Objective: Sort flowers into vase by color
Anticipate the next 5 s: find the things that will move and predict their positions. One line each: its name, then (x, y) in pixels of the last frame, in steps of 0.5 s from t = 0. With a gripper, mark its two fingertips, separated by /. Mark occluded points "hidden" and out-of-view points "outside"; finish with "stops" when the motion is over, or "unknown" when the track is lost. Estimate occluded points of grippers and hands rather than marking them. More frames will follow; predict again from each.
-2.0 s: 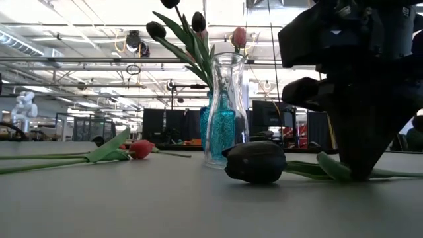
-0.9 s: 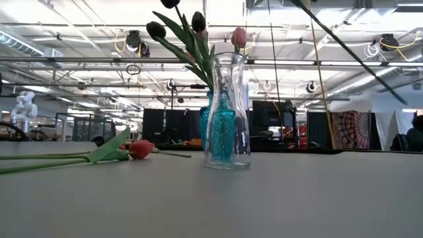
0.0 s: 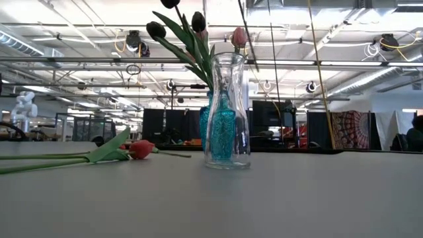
black tulip: (247, 28) (229, 26) (212, 25) (209, 32) (209, 32) (209, 34) (205, 40) (203, 52) (202, 62) stops
robot's right gripper: outside outside outside outside outside outside (197, 3)/(197, 3) (196, 5)/(197, 5) outside/(200, 4) outside outside

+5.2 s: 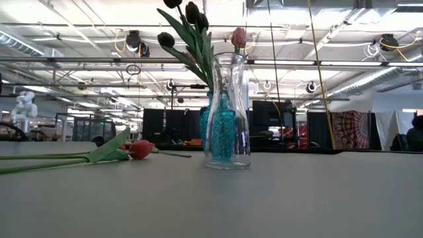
robot's left gripper: outside outside outside outside (90, 45)/(99, 43) (81, 75)/(94, 75) (84, 97)/(97, 97) (83, 121)/(96, 119) (90, 138)/(103, 138) (91, 150)/(104, 151) (93, 153)/(106, 154)

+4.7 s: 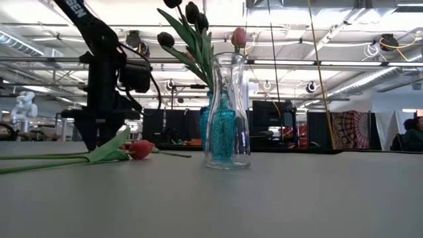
red tulip: (85, 152) (85, 152) (85, 152) (82, 136) (88, 100) hidden hidden hidden hidden hidden hidden
robot's left gripper: (93, 152)/(106, 153) (95, 153)/(104, 154) (99, 153)/(100, 153) (97, 138)/(97, 138) (107, 87)/(107, 87) (126, 18)/(126, 18) outside outside outside outside outside

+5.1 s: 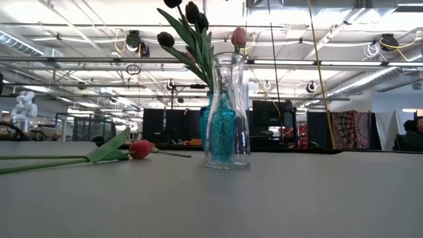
red tulip: hidden hidden (231, 5) (232, 3) hidden hidden hidden (226, 15) (233, 24) (236, 27) (242, 36)

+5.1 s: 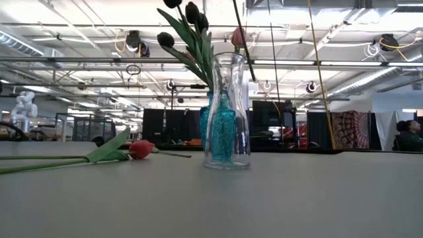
red tulip: (243, 36) (239, 31) (236, 25) (227, 26) (218, 30) (219, 36) (212, 45) (210, 52) stops
robot's left gripper: outside outside outside outside outside outside outside outside outside outside (102, 8)/(108, 3)

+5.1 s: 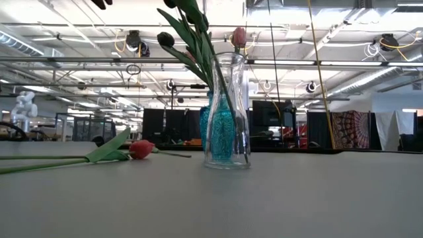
robot's left gripper: (102, 10)/(108, 5) (101, 16)/(109, 12) (83, 22)/(92, 19) (17, 27)/(28, 24) outside outside outside outside outside outside outside

